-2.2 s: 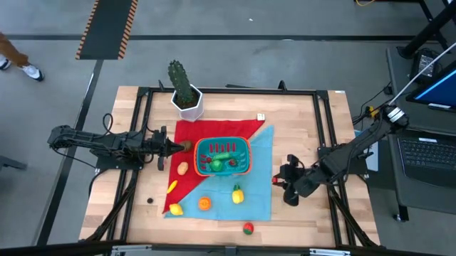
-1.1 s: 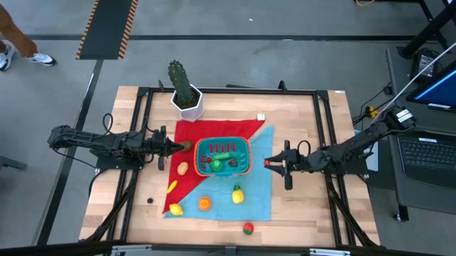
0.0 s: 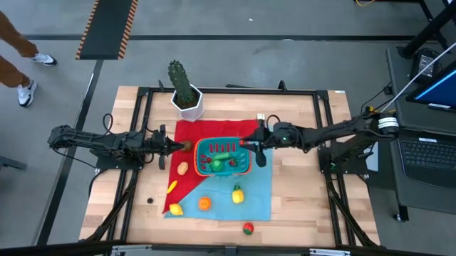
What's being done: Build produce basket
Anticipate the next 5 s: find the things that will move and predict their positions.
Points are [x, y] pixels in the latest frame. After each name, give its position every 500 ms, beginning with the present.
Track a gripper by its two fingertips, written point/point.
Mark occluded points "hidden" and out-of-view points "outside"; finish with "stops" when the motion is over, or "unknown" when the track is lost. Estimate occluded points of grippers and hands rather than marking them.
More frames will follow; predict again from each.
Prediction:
small red toy fruit: [242, 142] [233, 146] [230, 148] [231, 154] [233, 159] [232, 167] stops
robot's left gripper: [184, 146]/[184, 147] [184, 147]/[184, 147] [184, 147]/[184, 147] [184, 147]/[184, 147] [184, 147]/[184, 147] [184, 147]/[184, 147] [184, 142]/[184, 151] [184, 141]/[185, 152] [181, 136]/[183, 147] [189, 134]/[191, 145] [187, 133]/[189, 145]
robot's right gripper: [240, 146]/[240, 141] [232, 151]/[231, 146] [230, 150]/[229, 146] [230, 159]/[229, 154] [229, 161]/[228, 154] [227, 155]/[226, 147] [228, 152]/[228, 144] [246, 142]/[247, 134] [246, 139]/[247, 131] stops

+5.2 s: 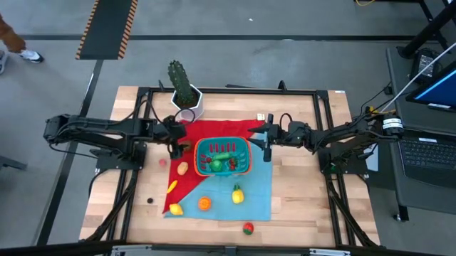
brown kiwi: [185, 146] [185, 146] [185, 146] [185, 146] [185, 146] [185, 146] [185, 145] [183, 140] [181, 135] [184, 141] [187, 140]
robot's left gripper: [185, 133]/[188, 146] [185, 136]/[188, 148] [186, 141]/[188, 153] [186, 144]/[188, 155] [188, 142]/[190, 154] [188, 143]/[190, 152] [188, 143]/[189, 152] [185, 136]/[187, 146] [182, 129]/[183, 140] [189, 139]/[188, 150] [189, 132]/[190, 142]

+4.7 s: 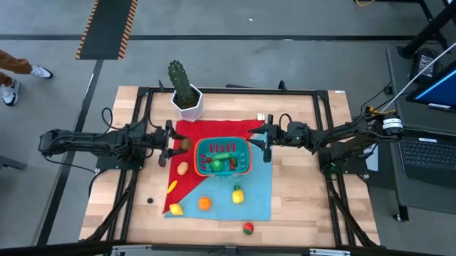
brown kiwi: [185, 144] [188, 137] [196, 142] [204, 147] [212, 152] [212, 154] stops
robot's left gripper: [189, 140]/[187, 150] [191, 132]/[192, 142] [203, 135]/[205, 145] [215, 141]/[215, 151] [215, 148]/[213, 158] [217, 156]/[214, 165] [216, 156]/[213, 166] [216, 154]/[213, 165] stops
robot's right gripper: [246, 139]/[247, 131] [247, 135]/[248, 128] [255, 134]/[257, 127] stops

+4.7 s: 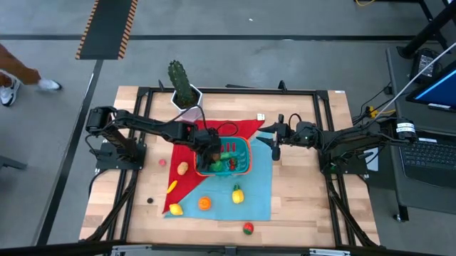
robot's left gripper: [216, 152]/[215, 163] [217, 151]/[214, 164] [213, 146]/[212, 161] [194, 151]/[195, 166] [184, 157]/[186, 170] [182, 160]/[186, 172] [182, 161]/[188, 171] [181, 162]/[188, 171] [180, 166]/[188, 175] stops

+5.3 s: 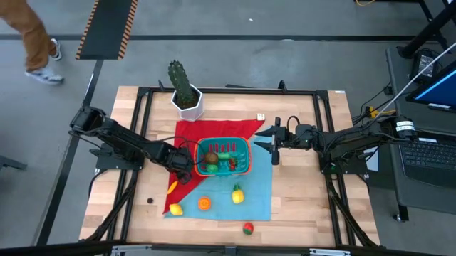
beige potato: hidden hidden hidden [185, 153] [193, 151] [199, 143] [209, 145] [219, 147] [223, 150] [224, 152] [224, 154]
robot's left gripper: [180, 167]/[185, 173] [180, 167]/[184, 174] [182, 155]/[184, 162] [190, 146]/[190, 156] [197, 149]/[195, 159] [204, 141]/[204, 150] [216, 142]/[215, 150] [224, 146]/[222, 154] [227, 150]/[225, 158] [226, 153]/[224, 161] [226, 155]/[224, 163]

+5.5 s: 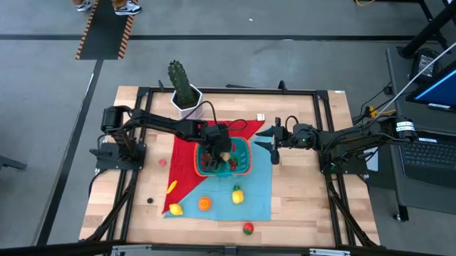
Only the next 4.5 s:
beige potato: [224, 156] [224, 159] [224, 159] [224, 159] [227, 166] stops
robot's left gripper: [227, 154]/[225, 162] [228, 157]/[225, 166] [228, 157]/[225, 166] [227, 156]/[224, 165] [228, 149]/[225, 160] [222, 152]/[218, 164] [199, 155]/[196, 169] [186, 162]/[182, 176] [180, 171]/[174, 184] [177, 176]/[169, 189]
robot's right gripper: [255, 142]/[256, 135] [255, 142]/[256, 135] [255, 142]/[256, 135] [255, 142]/[256, 135] [255, 142]/[256, 135] [254, 145]/[255, 137] [251, 154]/[252, 146] [249, 174]/[251, 165] [230, 189]/[235, 182] [233, 196]/[240, 192]

